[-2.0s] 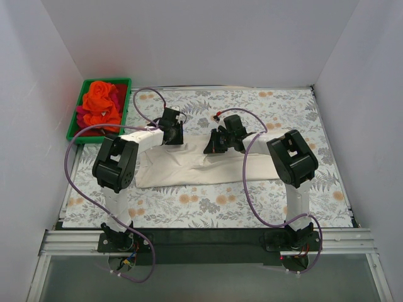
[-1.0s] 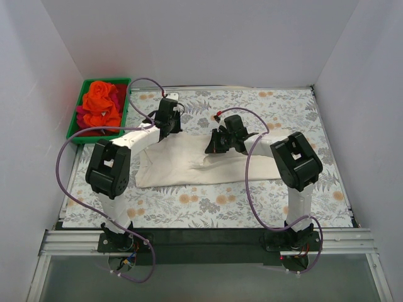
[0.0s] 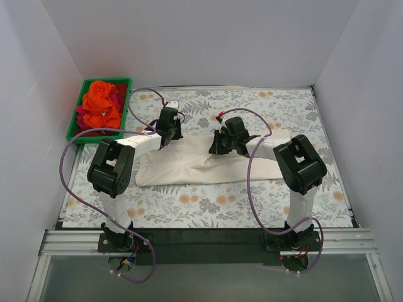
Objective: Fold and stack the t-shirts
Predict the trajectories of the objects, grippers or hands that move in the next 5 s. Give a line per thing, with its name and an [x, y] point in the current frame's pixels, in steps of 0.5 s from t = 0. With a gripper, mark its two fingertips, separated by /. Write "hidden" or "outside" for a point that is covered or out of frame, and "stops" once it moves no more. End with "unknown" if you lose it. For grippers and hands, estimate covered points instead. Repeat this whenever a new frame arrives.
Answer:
cream t-shirt: [212, 159] [212, 159] [212, 159] [212, 159] [213, 157] [215, 157] [220, 157] [225, 162] [224, 161] [215, 159] [207, 156]
robot's left gripper: [177, 132]/[180, 132] [179, 135]/[182, 135] [165, 128]/[181, 126] [160, 168]/[167, 165] [156, 166]/[166, 159] [161, 162]/[175, 155] [167, 153]/[180, 147] [173, 120]/[189, 120] [168, 123]/[183, 120] [170, 120]/[184, 117] [164, 107]/[180, 104]
robot's right gripper: [210, 151]/[210, 151] [210, 151]/[213, 151] [203, 145]/[210, 143] [187, 164]/[191, 162] [209, 153]/[214, 153] [243, 157]/[247, 156] [248, 174]/[255, 173] [218, 194]/[224, 191] [229, 201]/[234, 198] [228, 211]/[232, 208] [190, 206]/[193, 202]

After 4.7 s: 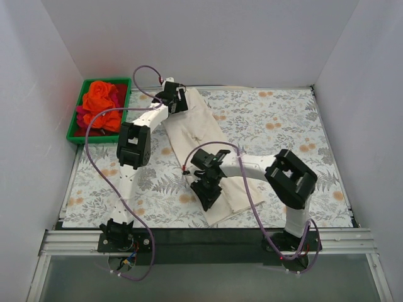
cream t-shirt: [210, 157] [205, 156] [199, 154] [198, 154] [198, 154] [198, 154] [198, 154] [198, 154] [198, 154] [198, 155] [197, 160]
robot's left gripper: [168, 112]/[182, 108] [165, 109]/[181, 106] [203, 109]/[218, 109] [209, 130]/[223, 131] [213, 128]/[226, 130] [206, 123]/[223, 122] [182, 177]/[199, 173] [180, 207]/[195, 204] [184, 213]/[197, 210] [190, 215]/[194, 214] [184, 226]/[186, 225]
robot's right gripper: [205, 211]/[208, 208] [206, 188]/[210, 185] [228, 192]/[231, 191] [221, 200]/[224, 198] [214, 209]/[216, 206] [223, 194]/[232, 188] [244, 192]/[253, 189] [242, 196]/[250, 194] [242, 197]/[249, 195] [241, 202]/[244, 201] [247, 208]/[247, 208]

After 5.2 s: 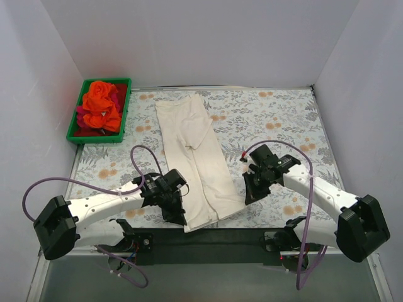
cream t-shirt: [197, 163] [193, 144] stops
robot's left gripper: [184, 224]/[186, 224] [172, 175]/[174, 173] [169, 167]/[171, 166] [170, 165]/[172, 164] [162, 167]/[176, 159] [185, 171]/[193, 168] [185, 180]/[192, 178] [183, 175]/[190, 173] [175, 153]/[181, 150] [167, 140]/[173, 137] [180, 164]/[186, 161]
robot's right gripper: [246, 203]/[247, 203] [226, 155]/[226, 155] [222, 151]/[223, 151] [223, 151]/[224, 151] [218, 147]/[225, 146] [210, 151]/[214, 150] [203, 151]/[205, 150] [206, 131]/[209, 130] [208, 156]/[211, 156] [207, 158]/[210, 157] [210, 162]/[213, 162]

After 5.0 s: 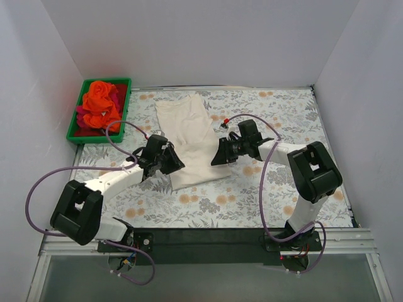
cream t-shirt: [192, 142] [192, 142] [192, 142] [192, 143] [193, 143] [193, 142] [193, 142] [193, 142] [193, 142] [195, 150] [199, 163]
robot's left gripper: [180, 168]/[185, 165] [174, 181]/[176, 180] [180, 180]/[183, 178] [180, 185]/[181, 184] [172, 175]/[175, 173] [173, 160]/[174, 159] [164, 159]/[170, 154] [170, 191]/[184, 184] [169, 192]/[183, 187] [171, 191]/[181, 187] [178, 189]/[180, 189]
robot's right gripper: [211, 163]/[213, 163] [224, 169]/[225, 169] [195, 175]/[197, 174] [210, 178]/[210, 178] [223, 163]/[224, 163] [209, 141]/[210, 142] [219, 137]/[221, 137] [224, 164]/[235, 163] [226, 176]/[235, 174] [226, 174]/[233, 172] [226, 175]/[227, 175]

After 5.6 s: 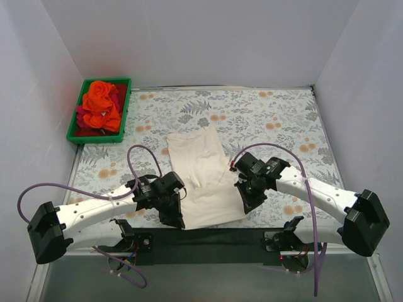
cream t-shirt: [204, 179] [200, 163] [198, 156] [198, 152] [198, 152] [198, 152] [198, 151] [197, 147] stops
robot's left gripper: [182, 227]/[184, 227] [170, 179]/[172, 177] [166, 151]/[168, 149] [166, 147]/[168, 146] [159, 148]/[171, 141] [170, 139]/[182, 134] [175, 137]/[185, 135] [173, 132]/[188, 128] [174, 129]/[182, 126] [169, 126]/[182, 120] [179, 158]/[185, 154]
robot's right gripper: [246, 211]/[246, 211] [228, 157]/[229, 157] [222, 135]/[223, 135] [218, 133]/[219, 133] [216, 130]/[223, 128] [210, 128]/[215, 127] [206, 130]/[209, 129] [211, 121]/[215, 122] [208, 119]/[211, 120] [217, 120]/[220, 121] [210, 142]/[212, 143]

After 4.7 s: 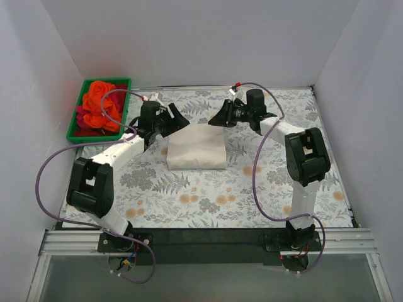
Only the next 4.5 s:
robot's left gripper: [177, 129]/[188, 123] [177, 158]/[184, 153] [190, 154]/[195, 151] [190, 165]/[191, 164] [181, 162]/[184, 160] [173, 172]/[175, 170] [169, 154]/[173, 150] [165, 149]/[169, 146] [137, 140]/[155, 132] [130, 148]/[150, 140]
robot's right gripper: [209, 123]/[211, 124] [215, 144]/[218, 145] [193, 148]/[195, 148] [205, 168]/[205, 168] [212, 156]/[212, 156] [214, 158]/[214, 158] [208, 125]/[209, 125] [211, 131]/[212, 131] [218, 138]/[227, 139] [212, 146]/[220, 146]

